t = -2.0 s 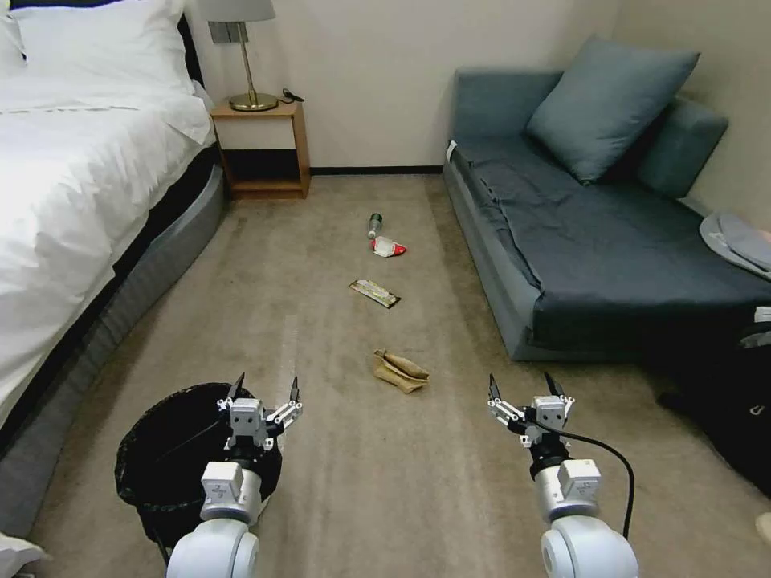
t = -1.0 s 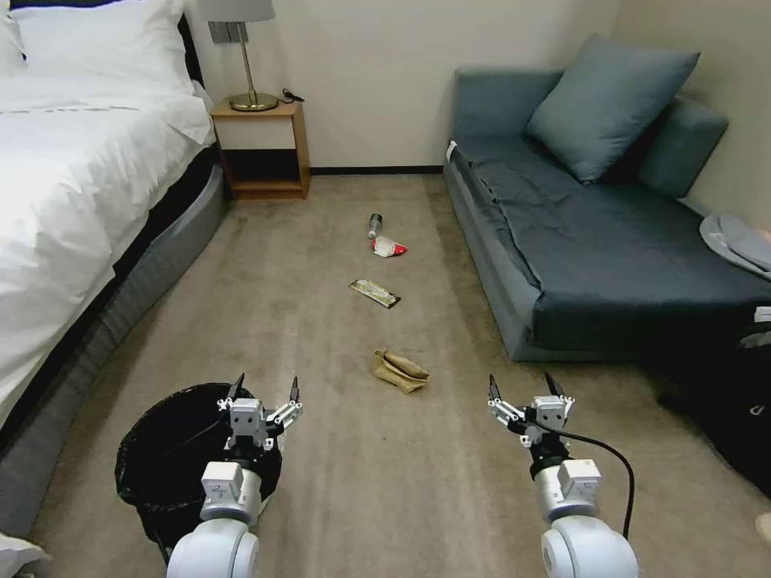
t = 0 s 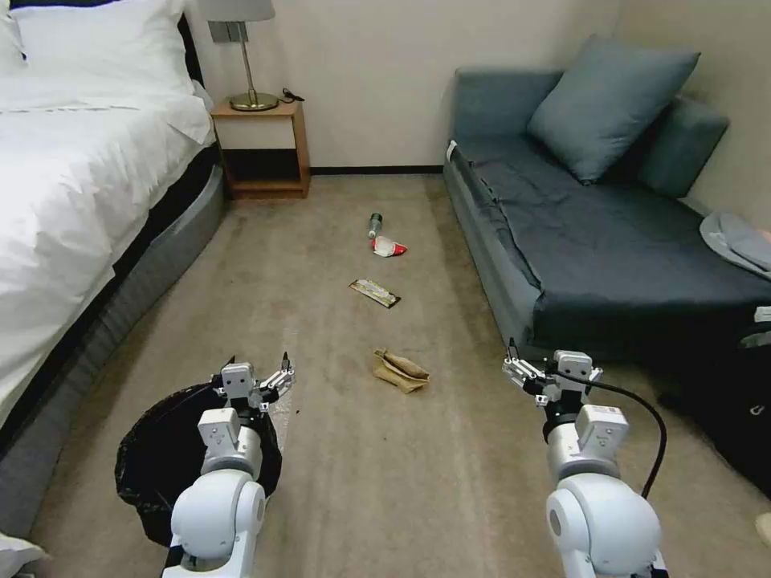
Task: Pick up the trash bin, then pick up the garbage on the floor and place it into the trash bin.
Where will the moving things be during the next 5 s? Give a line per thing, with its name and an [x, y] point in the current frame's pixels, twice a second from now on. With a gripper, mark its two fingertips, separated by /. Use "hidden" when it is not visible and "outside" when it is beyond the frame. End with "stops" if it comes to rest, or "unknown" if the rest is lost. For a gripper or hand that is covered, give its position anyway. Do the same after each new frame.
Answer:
black-lined trash bin: [199, 467] [199, 467] [199, 467] [199, 467] [199, 467] [199, 467] [199, 467] [196, 469] [204, 469] [211, 465] [207, 452]
robot's left gripper: [232, 364]/[286, 358] [234, 364]/[290, 359] [133, 399]/[201, 389] [117, 407]/[185, 395] [89, 437]/[158, 420] [83, 466]/[149, 446] [96, 476]/[157, 456] [108, 478]/[157, 461] [135, 466]/[150, 461] [147, 463]/[154, 460] [151, 443]/[153, 442]
robot's right gripper: [573, 347]/[511, 341] [533, 354]/[474, 354] [517, 351]/[460, 353] [518, 354]/[461, 355] [515, 353]/[459, 355] [509, 353]/[454, 356] [511, 355]/[456, 357] [513, 354]/[457, 357] [517, 353]/[461, 356] [521, 355]/[464, 359] [524, 355]/[468, 358]

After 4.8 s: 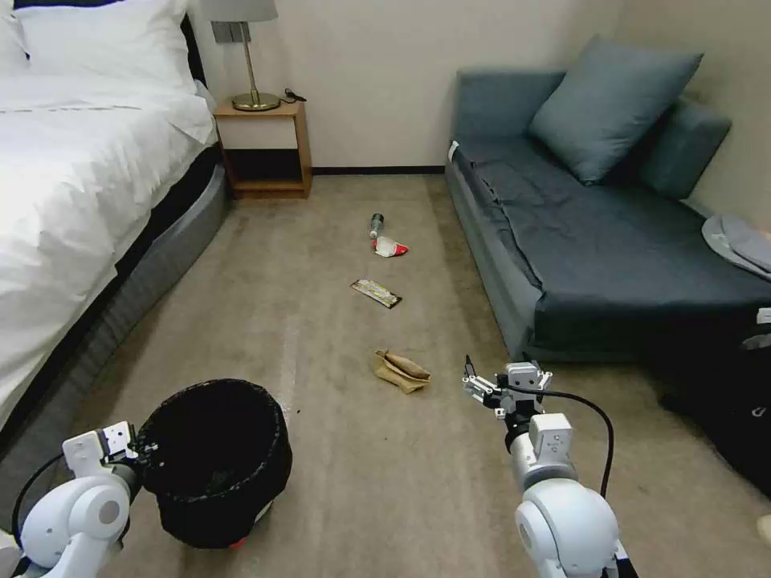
black-lined trash bin: [216, 462] [194, 437] [177, 416] [175, 413] [173, 417] [180, 416] [182, 417] [184, 421] [186, 429] stops
brown paper bag: [401, 372] [401, 371] [400, 371] [400, 377] [402, 411] [403, 429] [405, 456] [407, 468] stops
yellow and silver wrapper: [377, 294] [376, 293] [375, 293] [374, 296] [376, 317] [375, 328] [373, 343] [375, 350] stops
red and white wrapper: [389, 247] [388, 247] [387, 247] [387, 249] [389, 265] [389, 273] [388, 284] stops
robot's left gripper: [152, 450]/[155, 449] [138, 428]/[140, 428] [104, 407]/[105, 406] [103, 404]/[104, 404] [103, 408]/[105, 407] [114, 405]/[116, 404] [114, 406]/[115, 406] [111, 410]/[113, 409] [120, 421]/[122, 421] [109, 425]/[111, 424] [109, 422]/[111, 421]
robot's right gripper: [524, 355]/[467, 358] [526, 353]/[469, 354] [513, 332]/[457, 335] [508, 329]/[453, 333] [498, 330]/[444, 336] [499, 330]/[445, 336] [493, 331]/[440, 337] [459, 345]/[419, 370] [429, 430]/[407, 466] [430, 449]/[414, 487] [422, 462]/[413, 482]

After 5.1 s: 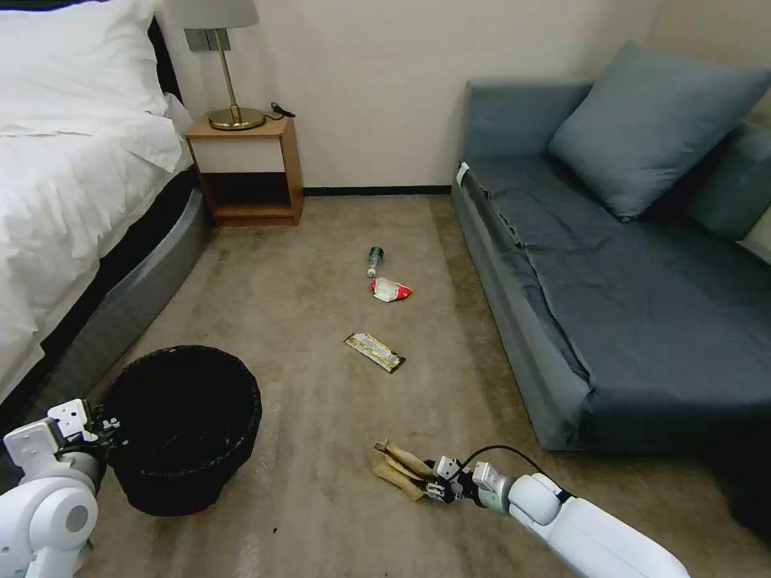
black-lined trash bin: [182, 430] [180, 433] [184, 431] [202, 417] [211, 417] [213, 419] [205, 419] [206, 419] [205, 419] [204, 418] [199, 418]
brown paper bag: [404, 471] [405, 457] [363, 343] [213, 380] [196, 399] [237, 426] stops
yellow and silver wrapper: [375, 352] [375, 352] [375, 352] [375, 352] [375, 352] [375, 352] [375, 352] [375, 352] [374, 355] [372, 390] [370, 443]
red and white wrapper: [389, 290] [389, 290] [389, 290] [389, 290] [389, 290] [389, 290] [389, 290] [389, 290] [389, 293] [389, 317] [389, 352]
robot's left gripper: [110, 421]/[112, 420] [109, 422]/[111, 421] [113, 422]/[115, 421] [131, 412]/[133, 411] [147, 406]/[148, 406] [151, 409]/[152, 409] [139, 412]/[141, 411] [143, 414]/[145, 413] [141, 412]/[142, 411] [141, 412]/[143, 411] [134, 412]/[136, 411]
robot's right gripper: [420, 466]/[414, 481] [418, 471]/[418, 471] [376, 357]/[376, 358] [266, 375]/[266, 375] [220, 409]/[217, 412] [235, 360]/[206, 388] [372, 277]/[322, 305] [522, 287]/[458, 301] [522, 309]/[458, 321] [514, 310]/[453, 323] [508, 308]/[447, 322]

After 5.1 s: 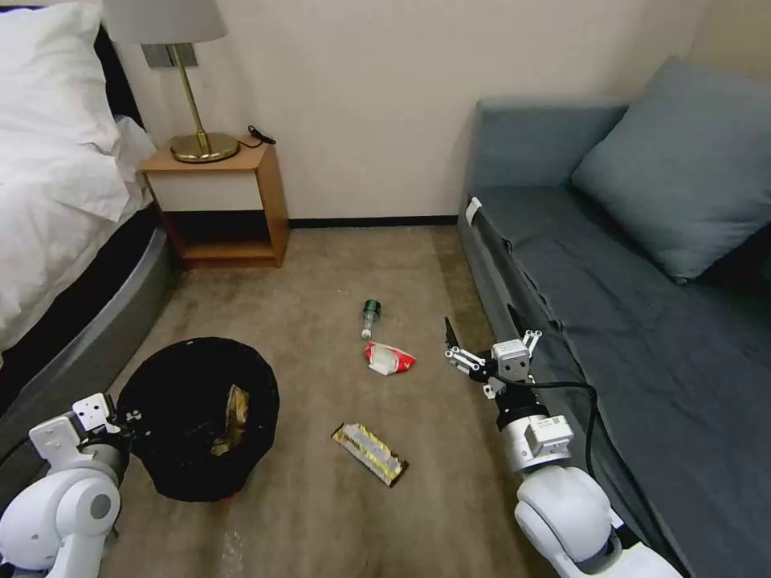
black-lined trash bin: [198, 418] [197, 423] [194, 429] [185, 434] stops
brown paper bag: [233, 421] [231, 426] [228, 431] [217, 438] stops
yellow and silver wrapper: [370, 454] [369, 466] [369, 476] [369, 476] [369, 476] [369, 476] [369, 476] [371, 474] [370, 472] [373, 467] [352, 386]
robot's left gripper: [134, 412]/[136, 412] [133, 413]/[135, 413] [129, 424]/[131, 423] [118, 427]/[120, 426] stops
robot's right gripper: [507, 308]/[447, 322] [464, 316]/[411, 335] [389, 386]/[354, 408] [403, 432]/[374, 459] [400, 464]/[375, 499] [391, 469]/[368, 505] [390, 469]/[369, 503] [391, 473]/[376, 497] [391, 480]/[384, 493] [394, 481]/[394, 481] [376, 416]/[376, 416]

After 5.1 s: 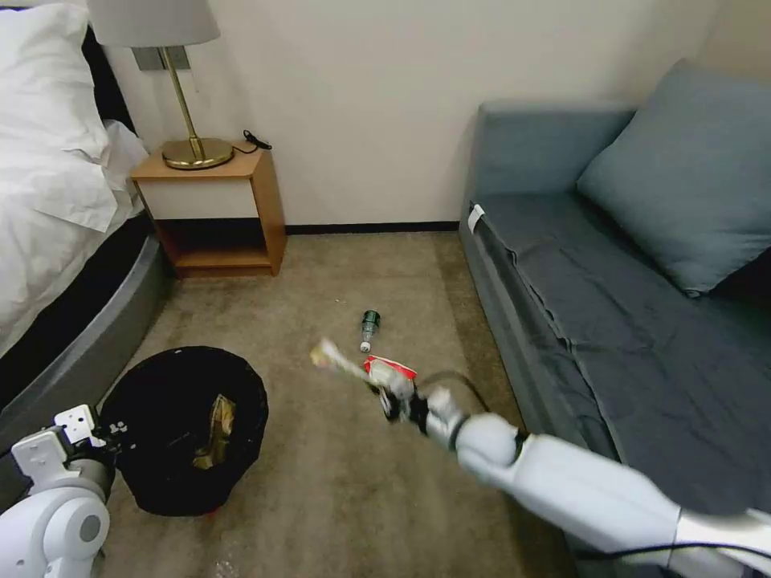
black-lined trash bin: [184, 430] [198, 424] [204, 421] [207, 421] [211, 422] [212, 422] [208, 421] [198, 416] stops
brown paper bag: [217, 432] [229, 426] [234, 423] [236, 425] [240, 425] [242, 425] [241, 423] [233, 418] stops
yellow and silver wrapper: [347, 366] [239, 344] [224, 402] [215, 410] [218, 407] [223, 421] [217, 445] [210, 439] stops
red and white wrapper: [389, 373] [389, 373] [389, 373] [389, 373] [389, 373] [389, 373] [389, 373] [389, 373] [389, 373] [390, 383] [391, 406]
robot's left gripper: [116, 423]/[118, 423] [130, 415]/[132, 415] [137, 411]/[138, 410] [140, 412]/[142, 412] [146, 413]/[148, 413] [146, 412]/[148, 411] [144, 413]/[146, 412] [134, 414]/[135, 413] stops
robot's right gripper: [370, 392]/[370, 393] [274, 359]/[274, 359] [263, 417]/[263, 417] [249, 409]/[249, 409] [249, 399]/[246, 412] [243, 380]/[239, 423] [254, 281]/[221, 335] [461, 204]/[403, 211] [548, 286]/[483, 287] [528, 285]/[466, 291] [523, 286]/[461, 293]

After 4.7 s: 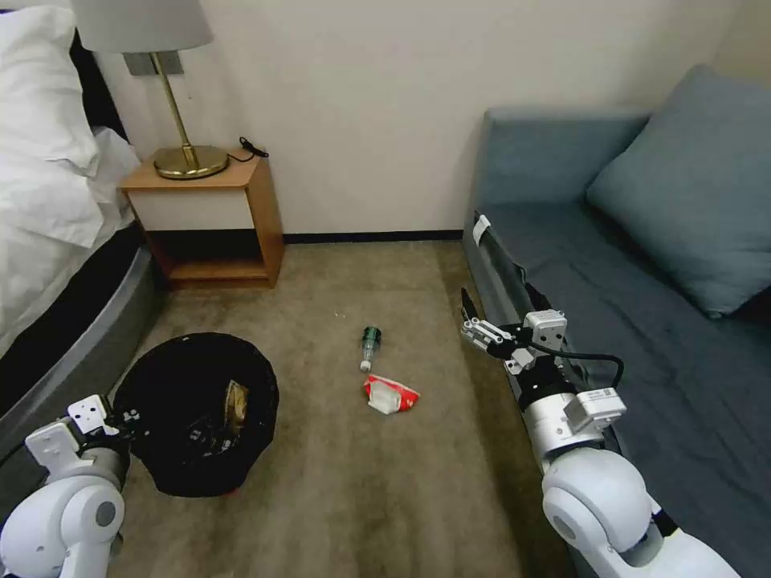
black-lined trash bin: [196, 413] [196, 413] [195, 415] [191, 420] [188, 423] [186, 425] [187, 424] [186, 423] [187, 421] [194, 417] [200, 413]
yellow and silver wrapper: [208, 437] [208, 437] [206, 439] [203, 443] [200, 446] [197, 448] [198, 447] [197, 446] [197, 444] [204, 440] [211, 438]
red and white wrapper: [390, 394] [391, 413] [392, 425] [392, 425] [392, 425] [391, 425] [390, 425] [393, 405] [372, 362] [258, 319] [205, 400]
robot's left gripper: [131, 411]/[132, 410] [132, 410]/[133, 409] [130, 414]/[131, 413] [125, 420]/[127, 419] [121, 424]/[123, 423] [119, 423]/[121, 422] [120, 422]/[121, 421] [121, 422]/[123, 421] [119, 418]/[121, 417] [126, 414]/[128, 413] [135, 409]/[136, 408]
robot's right gripper: [526, 286]/[464, 293] [515, 281]/[453, 291] [439, 304]/[396, 321] [411, 396]/[388, 427] [398, 400]/[380, 432] [402, 407]/[386, 437] [397, 416]/[390, 431] [395, 424]/[395, 424] [388, 350]/[388, 350] [227, 344]/[226, 344] [218, 405]/[218, 405]

